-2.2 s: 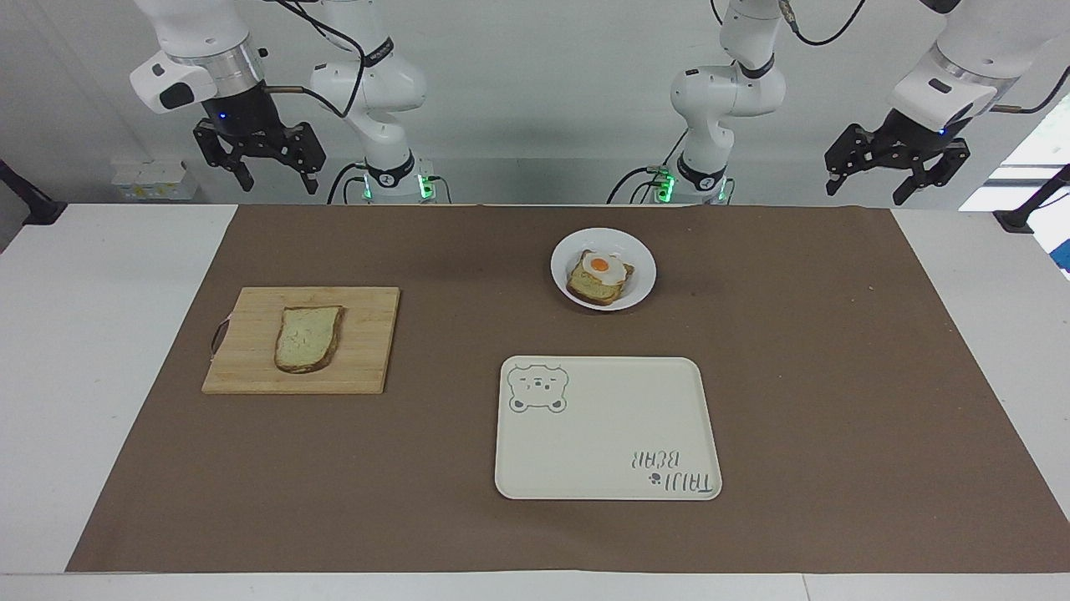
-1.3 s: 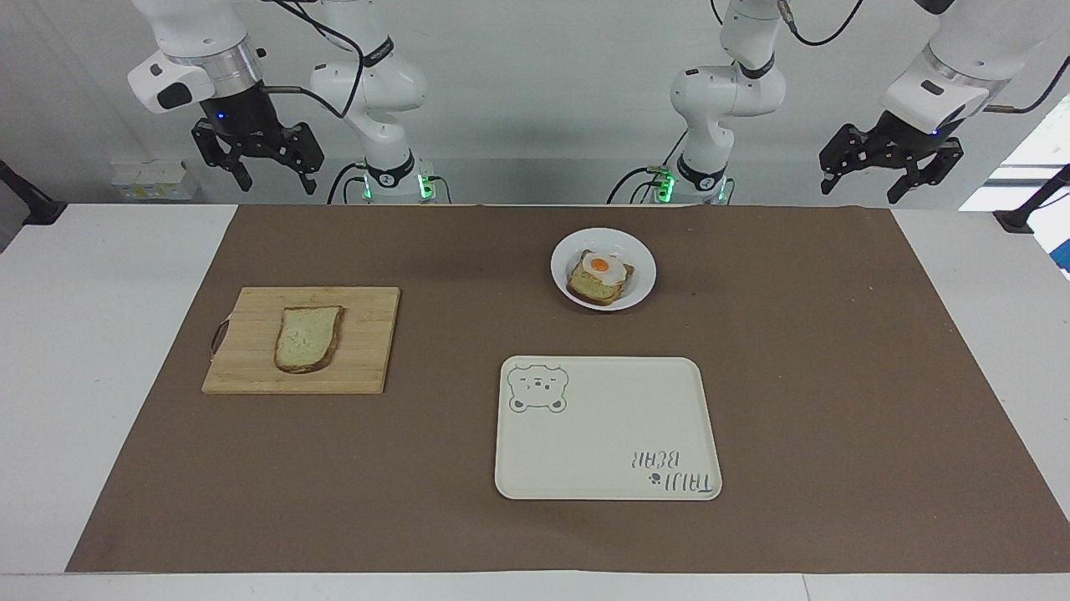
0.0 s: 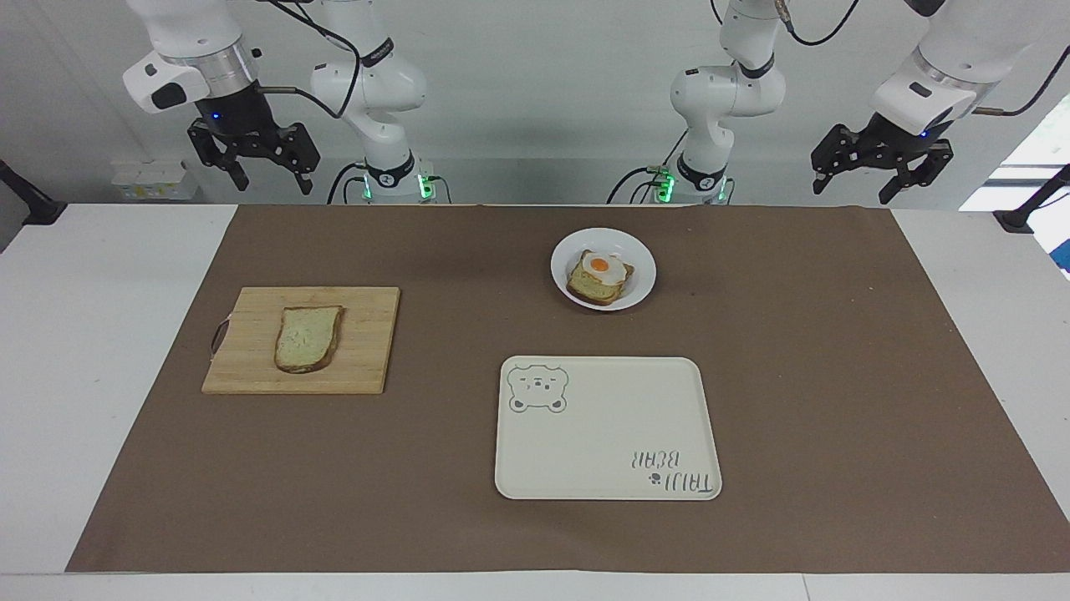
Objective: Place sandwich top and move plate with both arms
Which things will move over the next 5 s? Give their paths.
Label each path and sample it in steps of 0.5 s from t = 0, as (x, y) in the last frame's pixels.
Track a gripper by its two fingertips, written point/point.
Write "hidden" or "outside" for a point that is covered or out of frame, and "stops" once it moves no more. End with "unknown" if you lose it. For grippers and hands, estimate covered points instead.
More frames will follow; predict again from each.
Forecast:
robot's right gripper: (246, 186)/(305, 190) (245, 186)/(305, 190) (245, 186)/(304, 190) (243, 186)/(302, 191) (224, 209)/(280, 214) (224, 254)/(281, 251) (213, 294)/(267, 290) (243, 324)/(291, 319) (254, 331)/(298, 325) (262, 333)/(296, 329) (266, 334)/(296, 330)

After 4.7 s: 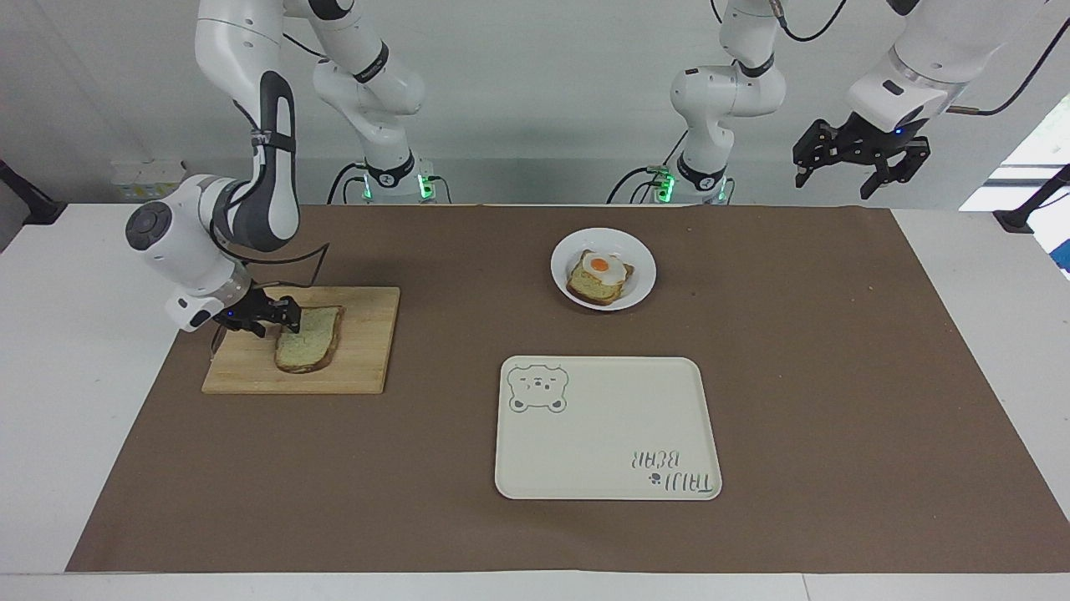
plain bread slice: (309, 337) (309, 337) (307, 337) (298, 339) (299, 311) (322, 278) (358, 265) (403, 254) (477, 242) (547, 246) (602, 259)
robot's right gripper: (263, 333)/(296, 329) (272, 334)/(295, 331) (282, 334)/(288, 333) (271, 331)/(274, 331) (268, 299)/(270, 298) (292, 270)/(295, 269) (320, 250)/(323, 249) (371, 243)/(374, 242) (442, 227)/(445, 227) (524, 232)/(526, 231) (586, 249)/(589, 248)

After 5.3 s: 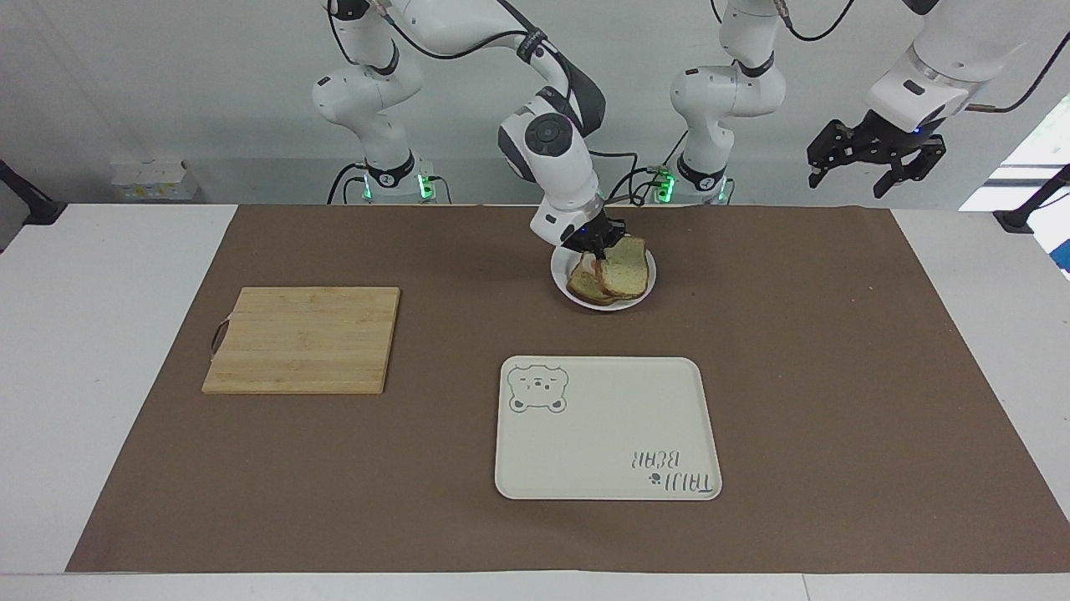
robot's left gripper: (816, 183)/(876, 191) (816, 183)/(876, 191) (816, 183)/(876, 191) (815, 183)/(875, 191) (807, 181)/(867, 190) (783, 175)/(838, 189) (737, 191)/(781, 209) (701, 219)/(736, 235) (679, 238)/(704, 254) (668, 257)/(681, 267) (662, 261)/(670, 269)
robot's right gripper: (600, 257)/(602, 257) (602, 265)/(604, 265) (594, 263)/(596, 262) (584, 265)/(601, 263) (515, 258)/(561, 252) (429, 253)/(480, 244) (364, 250)/(422, 246) (321, 245)/(382, 246) (278, 210)/(342, 214) (228, 190)/(290, 199) (225, 181)/(286, 187)

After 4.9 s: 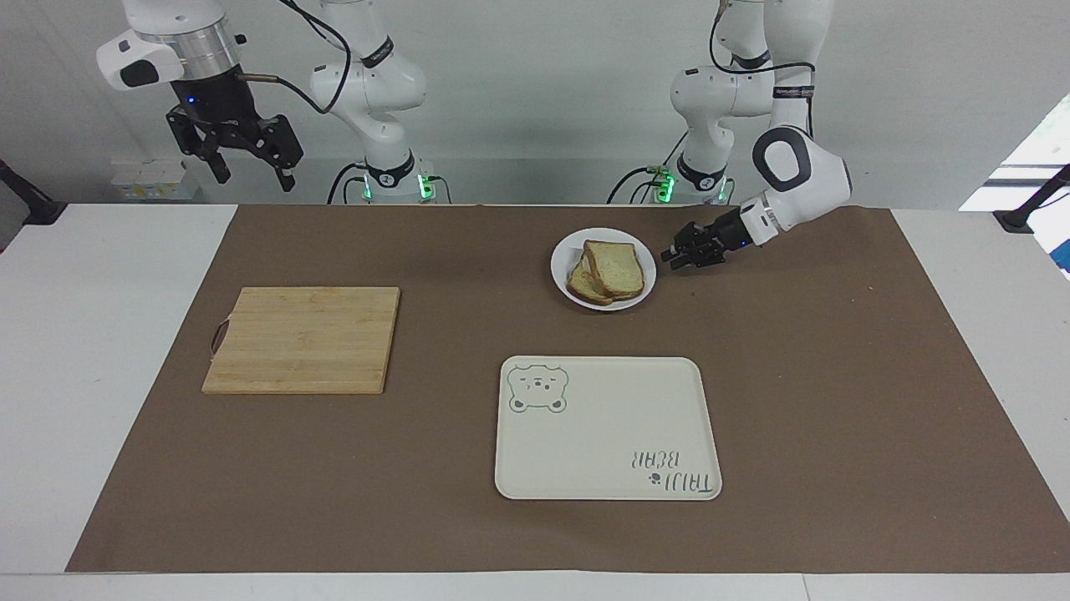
plain bread slice: (615, 270) (615, 270) (615, 270) (614, 270) (613, 269) (610, 270) (609, 281) (617, 307) (624, 346) (627, 390) (628, 418)
white round plate: (604, 269) (604, 269) (604, 269) (603, 269) (601, 269) (600, 270) (599, 281) (605, 307) (610, 346) (614, 389) (615, 416)
bread slice with fried egg: (600, 277) (600, 277) (600, 277) (599, 277) (597, 277) (595, 279) (594, 291) (600, 318) (606, 361) (610, 407) (611, 433)
robot's left gripper: (662, 260)/(671, 268) (657, 264)/(665, 271) (647, 263)/(655, 270) (643, 264)/(650, 271) (639, 265)/(640, 266) (639, 264)/(640, 265) (639, 275)/(640, 276) (651, 298)/(652, 299) (659, 332)/(660, 333) (663, 373)/(663, 374) (660, 401)/(661, 402)

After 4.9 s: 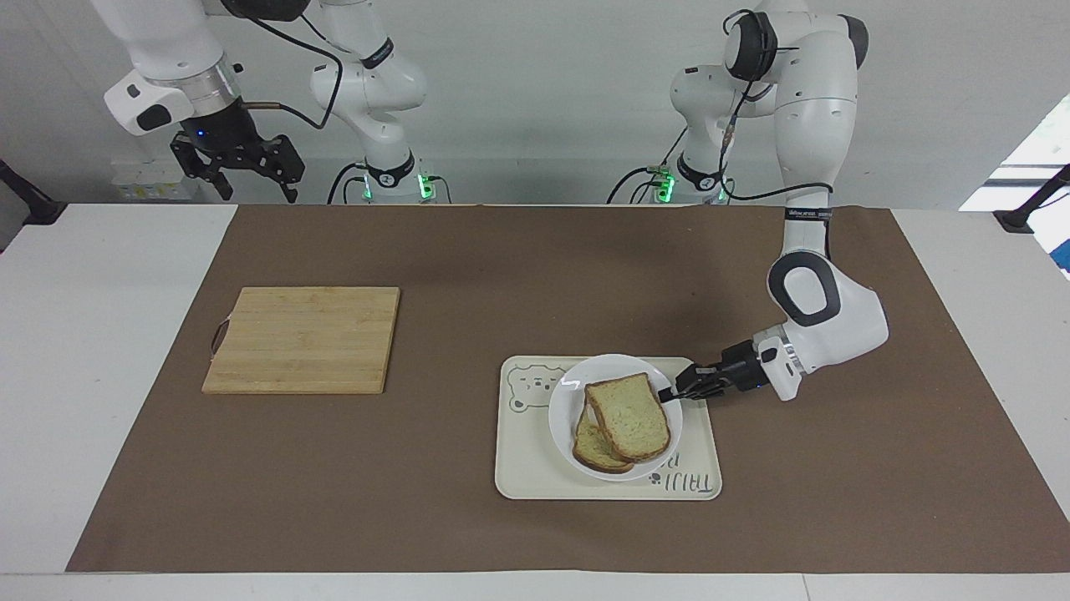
robot's left gripper: (662, 400)/(663, 400) (650, 401)/(655, 403) (674, 387)/(707, 400) (762, 351)/(813, 365) (836, 248)/(900, 261) (852, 185)/(919, 196) (845, 172)/(909, 182) (845, 173)/(909, 181) (853, 173)/(915, 180) stops

